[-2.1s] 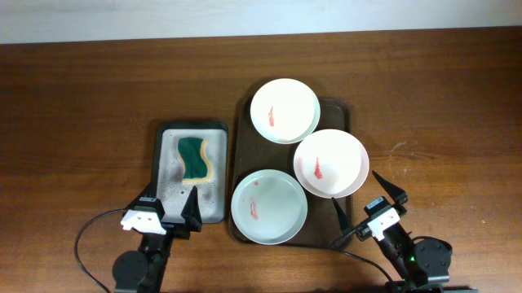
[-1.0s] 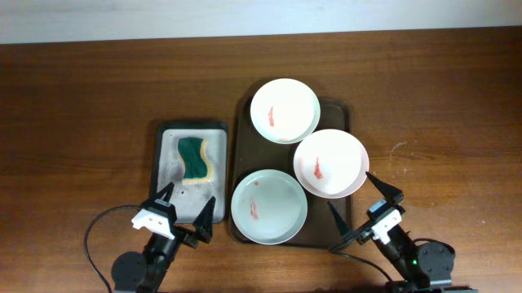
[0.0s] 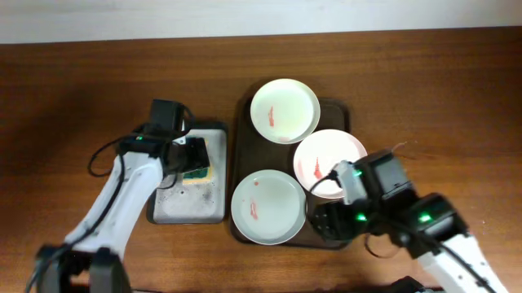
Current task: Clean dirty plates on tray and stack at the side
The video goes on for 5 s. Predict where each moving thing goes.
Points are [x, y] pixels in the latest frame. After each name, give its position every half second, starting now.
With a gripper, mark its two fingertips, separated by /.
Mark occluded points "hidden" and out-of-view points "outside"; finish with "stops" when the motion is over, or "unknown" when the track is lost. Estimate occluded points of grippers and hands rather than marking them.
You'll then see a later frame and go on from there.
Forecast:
green and yellow sponge: [194, 160] [196, 166] [197, 167] [245, 181] [275, 194] [255, 195] [249, 194] [239, 184] [221, 183] [203, 182] [193, 181]
pale blue plate: [269, 207] [269, 207] [269, 207] [274, 197] [278, 195] [273, 196] [271, 194] [276, 191] [279, 175] [283, 158] [290, 151]
pale pink plate: [331, 164] [331, 164] [331, 164] [338, 158] [342, 155] stops
robot's left gripper: [174, 162]/[204, 155] [195, 158]/[195, 158] [198, 165]/[199, 165] [245, 177]/[245, 177] [275, 189]/[276, 189] [273, 181]/[274, 180] [269, 192]/[269, 192] [236, 163]/[236, 163] [177, 173]/[185, 171] [169, 173]/[204, 169] [167, 178]/[205, 174]
robot's right gripper: [311, 220]/[340, 212] [305, 214]/[334, 209] [301, 207]/[307, 207] [309, 195]/[309, 195] [313, 195]/[313, 195] [315, 194]/[315, 194] [311, 196]/[311, 196] [311, 197]/[312, 197] [329, 167]/[329, 167] [328, 159]/[328, 159] [331, 153]/[331, 153]

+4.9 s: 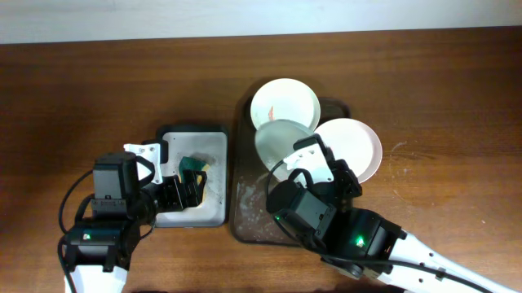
green and yellow sponge: [193, 181] [193, 181] [193, 181] [193, 181] [193, 181] [193, 181] [193, 181] [193, 185] [200, 190] [203, 184] [216, 157]
pale blue plate: [285, 151] [304, 150] [376, 135] [455, 155] [452, 162] stops
pale pink plate: [344, 152] [344, 152] [344, 152] [344, 152] [345, 153] [347, 155] [292, 189] stops
robot's left gripper: [167, 178]/[205, 174] [167, 178]/[205, 174] [166, 176]/[205, 175] [166, 176]/[205, 175] [166, 176]/[205, 175] [167, 176]/[204, 175] [165, 182]/[204, 180] [185, 179]/[204, 178] [183, 176]/[208, 173] [200, 187]/[200, 187] [212, 158]/[212, 158]
robot's right gripper: [329, 151]/[329, 151] [344, 163]/[344, 163] [409, 152]/[409, 152] [463, 159]/[474, 180] [376, 140]/[396, 143] [386, 159]/[386, 159] [321, 188]/[330, 188] [328, 183]/[340, 182] [329, 185]/[340, 183] [329, 188]/[340, 187] [323, 185]/[330, 185]

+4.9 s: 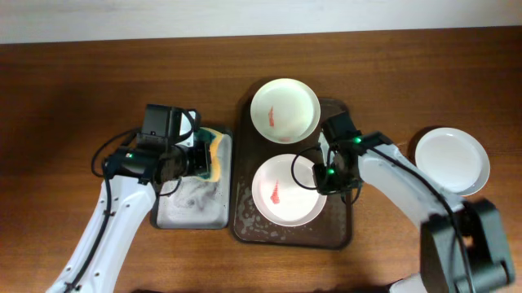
green and yellow sponge: [209, 155] [260, 166] [265, 171] [271, 175] [281, 176] [251, 169] [208, 175] [196, 181] stops
pale pink plate: [290, 190] [290, 186] [292, 181] [293, 178] [292, 182] [292, 184] [299, 179] [296, 169] [288, 164] [287, 166] [298, 161]
robot's left gripper: [207, 156]/[207, 156] [261, 166]/[261, 166] [297, 178]/[297, 178] [264, 171]/[264, 171] [308, 171]/[308, 171] [245, 163]/[245, 163] [187, 171]/[201, 169] [168, 168]/[209, 165] [158, 171]/[201, 168] stops
robot's right gripper: [321, 188]/[327, 187] [324, 181]/[324, 181] [329, 180]/[330, 180] [329, 182]/[329, 182] [332, 181]/[332, 181] [326, 184]/[326, 184] [335, 175]/[335, 175] [329, 165]/[329, 165] [324, 162]/[324, 162] [319, 166]/[320, 166] [334, 160]/[334, 160]

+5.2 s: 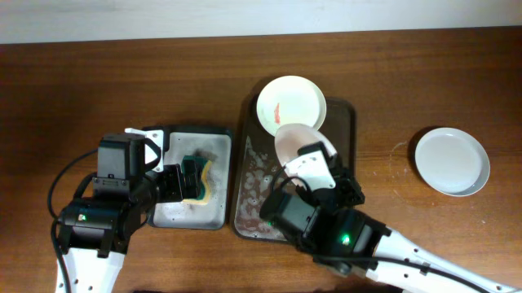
pale pink plate: [307, 156] [306, 164] [382, 149] [447, 149] [454, 160] stops
cream white plate: [291, 107] [291, 107] [291, 107] [291, 107] [291, 112] [291, 121] [301, 163] [294, 184] stops
robot's left gripper: [157, 171]/[201, 168] [157, 171]/[201, 168] [157, 171]/[201, 168] [157, 171]/[200, 168] [157, 171]/[200, 168] [157, 171]/[200, 168] [157, 171]/[200, 168] [157, 171]/[200, 168] [167, 171]/[199, 169] [194, 188]/[203, 187] [180, 174]/[205, 170]
robot's right gripper: [337, 156]/[338, 156] [339, 161]/[339, 161] [422, 154]/[422, 154] [459, 180]/[471, 198] [351, 115]/[370, 115] [322, 114]/[323, 114] [341, 163]/[341, 163] [325, 167]/[341, 167] [336, 176]/[360, 173] stops

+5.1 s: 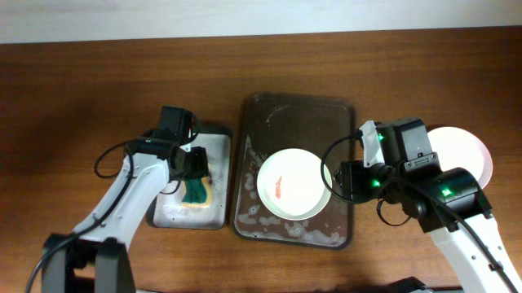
green and yellow sponge: [197, 186] [198, 190] [239, 158] [281, 167] [286, 172] [292, 177] [282, 181] [248, 182] [213, 183] [200, 184] [200, 184]
cream white plate: [294, 184] [294, 184] [294, 184] [294, 173] [296, 176] [299, 180] [301, 181] [304, 177] [306, 174] [304, 167] [307, 164]
robot's left gripper: [179, 169]/[203, 165] [195, 180]/[195, 180] [239, 151]/[239, 151] [281, 160]/[281, 160] [266, 168]/[266, 168] [305, 164]/[305, 164] [265, 173]/[265, 173] [257, 157]/[257, 157] [189, 167]/[197, 166] [171, 158]/[212, 155] [166, 163]/[209, 161]
robot's right gripper: [335, 176]/[356, 173] [338, 175]/[355, 173] [325, 177]/[338, 176] [327, 171]/[327, 171] [329, 175]/[329, 175] [335, 177]/[336, 177] [330, 179]/[331, 179] [335, 180]/[336, 180] [350, 164]/[351, 164] [343, 170]/[344, 170] [343, 166]/[343, 166]

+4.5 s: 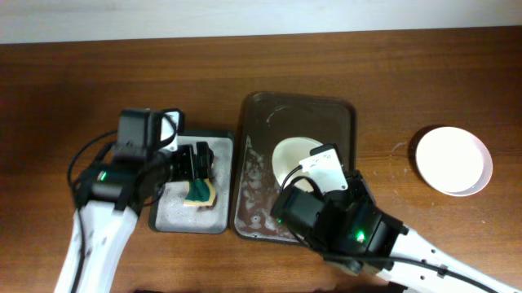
cream white plate: [303, 167] [307, 164] [309, 163] [310, 164] [308, 164] [308, 157] [369, 137] [458, 147] [454, 160] stops
robot's right gripper: [344, 170]/[344, 170] [342, 167]/[343, 167] [344, 165]/[344, 165] [342, 166]/[342, 166] [344, 172]/[344, 172] [344, 160]/[344, 159] [417, 134]/[417, 134] [478, 163]/[488, 185] [328, 170]/[365, 154] [354, 186]/[400, 168] [365, 182]/[408, 178]

